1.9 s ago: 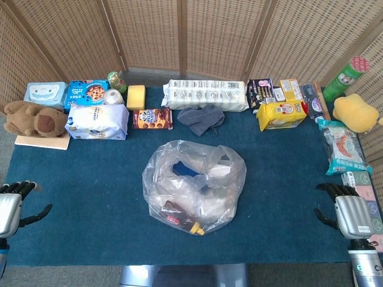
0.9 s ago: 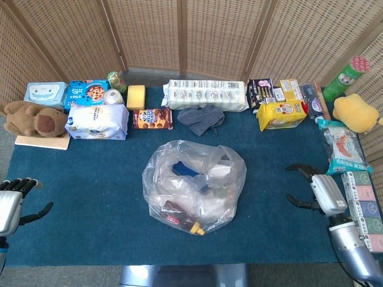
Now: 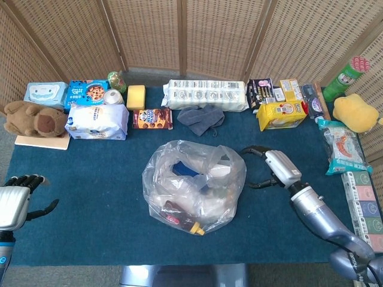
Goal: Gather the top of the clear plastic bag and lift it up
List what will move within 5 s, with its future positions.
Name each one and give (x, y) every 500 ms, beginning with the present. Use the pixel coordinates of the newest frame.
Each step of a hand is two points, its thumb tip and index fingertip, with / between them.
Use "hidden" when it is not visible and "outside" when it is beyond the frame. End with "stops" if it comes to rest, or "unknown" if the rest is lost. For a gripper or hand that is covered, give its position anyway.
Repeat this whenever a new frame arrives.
left hand: (58, 200)/(48, 182) (60, 200)/(50, 182) (60, 199)/(51, 181) (59, 199)/(50, 182) (58, 199)/(48, 183) (58, 199)/(47, 183) (57, 199)/(47, 183) (58, 198)/(48, 182) (61, 198)/(51, 181) (64, 198)/(55, 181) (66, 199)/(57, 182)
right hand: (248, 185)/(239, 154) (237, 187)/(230, 159) (226, 195)/(218, 169) (212, 196)/(205, 171) (209, 194)/(202, 170) (210, 195)/(203, 174) (198, 200)/(192, 178) (196, 190)/(192, 172) (205, 170)/(198, 163) (218, 151)/(203, 152) (209, 151)/(196, 151)

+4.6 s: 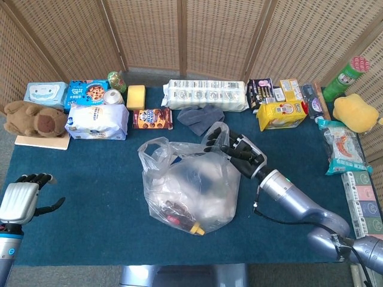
clear plastic bag with items: (191, 182) (192, 184) (194, 181) (199, 179) (201, 179) (202, 179) (201, 179) (200, 179) stops
left hand: (65, 198)/(56, 181) (66, 199)/(57, 182) (72, 199)/(64, 181) (77, 198)/(69, 180) (81, 189)/(76, 168) (94, 176)/(93, 151) (124, 164)/(130, 135) (149, 163)/(158, 138) (170, 159)/(181, 141) (183, 148)/(194, 136) (189, 138)/(200, 125)
right hand: (221, 148)/(204, 150) (206, 151)/(194, 151) (220, 148)/(221, 158) (237, 146)/(247, 164) (244, 154)/(251, 169) (247, 162)/(245, 171) (243, 167)/(232, 168) (240, 168)/(228, 167) (239, 168)/(226, 167) (240, 169)/(227, 167) (237, 170)/(223, 166)

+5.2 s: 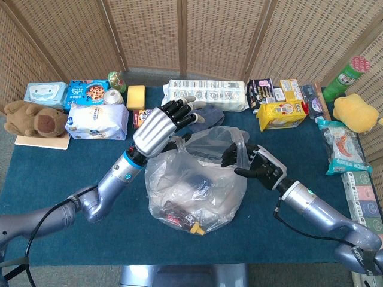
left hand: (191, 135)/(203, 120) (202, 131)/(218, 115) (210, 133)/(227, 115) (219, 132)/(238, 115) (226, 132)/(247, 115) (229, 132)/(251, 114) (229, 132)/(251, 112) (222, 131)/(245, 108) (211, 131)/(235, 105) (198, 141)/(226, 110) (177, 149)/(201, 113)
right hand: (235, 170)/(221, 166) (238, 149)/(212, 164) (241, 145)/(208, 158) (233, 143)/(203, 154) (226, 143)/(194, 154) (223, 143)/(192, 158) (222, 145)/(192, 164) (225, 144)/(198, 169) (230, 140)/(205, 171) (237, 133)/(212, 167) (244, 129)/(217, 166)

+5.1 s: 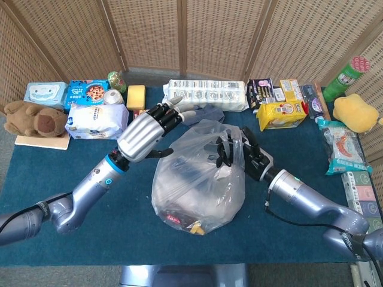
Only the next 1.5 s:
clear plastic bag with items: (199, 178) (204, 178) (211, 177) (229, 162)
left hand: (173, 150)/(196, 114) (120, 158)/(132, 120) (69, 184)/(72, 145) (57, 196)/(56, 156)
right hand: (245, 129)/(218, 166) (260, 118)/(234, 164) (258, 124)/(245, 158) (262, 119)/(249, 148)

